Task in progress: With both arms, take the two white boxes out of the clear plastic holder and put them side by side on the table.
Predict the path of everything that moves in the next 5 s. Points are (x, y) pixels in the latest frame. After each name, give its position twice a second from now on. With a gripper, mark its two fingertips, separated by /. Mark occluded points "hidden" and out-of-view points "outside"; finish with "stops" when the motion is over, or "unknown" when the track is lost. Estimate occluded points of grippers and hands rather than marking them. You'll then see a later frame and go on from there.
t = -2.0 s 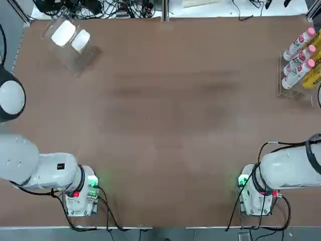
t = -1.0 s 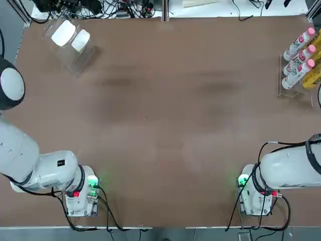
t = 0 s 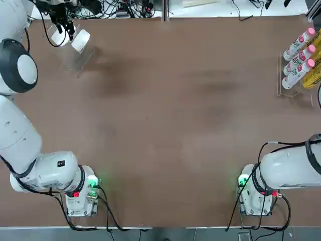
wide white box: (63, 33) (63, 33) (63, 34) (64, 33) (74, 31) (104, 39) (135, 59) (165, 85) (168, 95) stops
left gripper: (60, 33)/(72, 40) (61, 39)/(70, 46) (62, 42)/(68, 49) (63, 40)/(67, 45) (74, 35)/(78, 41) (105, 39)/(110, 44) (137, 58)/(142, 62) (169, 85)/(174, 89) (172, 98)/(178, 102) (171, 93)/(182, 96) (149, 62)/(166, 63)
right gripper: (266, 9)/(285, 7) (266, 9)/(285, 7) (266, 9)/(285, 7) (266, 9)/(285, 7) (266, 9)/(285, 7) (266, 9)/(285, 7) (260, 9)/(278, 8) (249, 11)/(266, 9) (227, 27)/(242, 24) (217, 38)/(231, 36) (206, 50)/(220, 51)

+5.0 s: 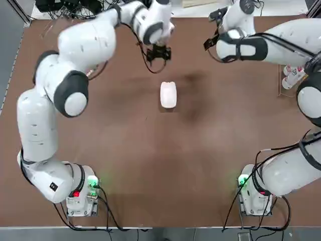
wide white box: (169, 95) (169, 95) (169, 95) (169, 95) (169, 95) (169, 95) (169, 95) (169, 95) (171, 93) (182, 77) (194, 64)
narrow white box: hidden (81, 41) (81, 41) (81, 41) (80, 41) (80, 41) (85, 38) (104, 40) (118, 48) (130, 57) (150, 74)
left gripper: (149, 62)/(166, 63) (107, 40)/(124, 43) (87, 37)/(99, 45) (81, 40)/(91, 49) (81, 43)/(86, 49) (81, 43)/(86, 49) (86, 37)/(90, 43) (105, 39)/(110, 45) (119, 46)/(124, 51) (131, 54)/(136, 59) (152, 72)/(157, 76)
right gripper: (206, 50)/(220, 51) (188, 67)/(202, 69) (177, 79)/(191, 82) (169, 91)/(183, 93) (166, 94)/(180, 96) (165, 94)/(178, 96) (168, 92)/(175, 94) (169, 91)/(175, 93) (170, 89)/(176, 91) (183, 69)/(189, 71) (196, 56)/(202, 59)

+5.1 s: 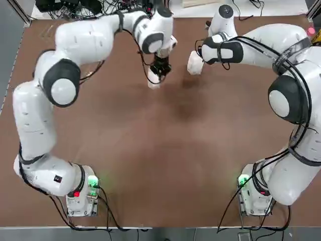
wide white box: (196, 62) (195, 51) (195, 39) (195, 39) (195, 38) (195, 36) (193, 38) (192, 41) (191, 43) stops
narrow white box: (155, 77) (162, 86) (170, 95) stops
left gripper: (156, 76)/(161, 80) (164, 85)/(170, 89) (171, 95)/(178, 98) (163, 78)/(177, 79) (143, 49)/(160, 47) (117, 27)/(134, 24) (104, 25)/(121, 22) (91, 22)/(108, 20) (74, 20)/(93, 19) (57, 18)/(76, 17) (54, 17)/(73, 16)
right gripper: (199, 53)/(204, 57) (200, 46)/(203, 50) (200, 39)/(203, 44) (201, 38)/(202, 45) (201, 38)/(201, 44) (200, 37)/(199, 43) (198, 39)/(197, 45) (197, 41)/(196, 47) (195, 43)/(194, 49) (195, 42)/(194, 50) (195, 40)/(193, 52)

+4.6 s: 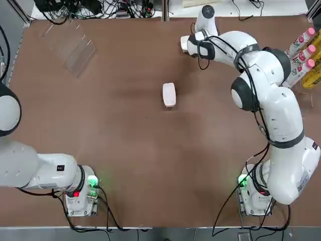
left gripper: (54, 17)/(73, 16) (54, 17)/(73, 16) (57, 18)/(76, 17) (60, 19)/(79, 18) (61, 23)/(80, 22) stops
right gripper: (195, 42)/(194, 50) (195, 40)/(193, 52) (194, 38)/(193, 53) (192, 37)/(192, 52) (185, 38)/(189, 50) (177, 54)/(186, 62) (172, 73)/(183, 78) (167, 85)/(180, 89) (166, 87)/(179, 91) (166, 89)/(179, 93) (166, 90)/(179, 94)

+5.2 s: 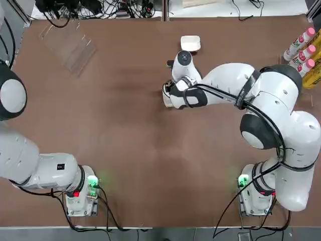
narrow white box: (170, 95) (170, 95) (170, 95) (171, 94) (174, 92) (191, 69) (207, 53) (213, 48) (217, 43) (220, 40) (218, 36)
right gripper: (166, 90)/(179, 94) (166, 91)/(178, 94) (167, 91)/(176, 94) (169, 90)/(175, 92) (173, 85)/(179, 88) (192, 60)/(198, 64) (211, 47)/(213, 54) (218, 45)/(218, 51) (223, 41)/(221, 48) (225, 40)/(223, 46) (223, 37)/(220, 43)

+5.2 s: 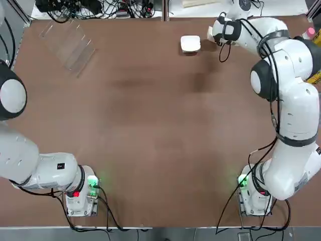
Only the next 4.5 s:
narrow white box: (216, 35) (215, 35) (212, 39) (211, 41) (211, 41) (212, 42) stops
right gripper: (221, 36)/(218, 42) (218, 36)/(217, 42) (215, 39)/(214, 45) (214, 42)/(213, 48) (215, 42)/(213, 48) (215, 42)/(214, 48) (216, 42)/(214, 49) (216, 41)/(215, 49) stops

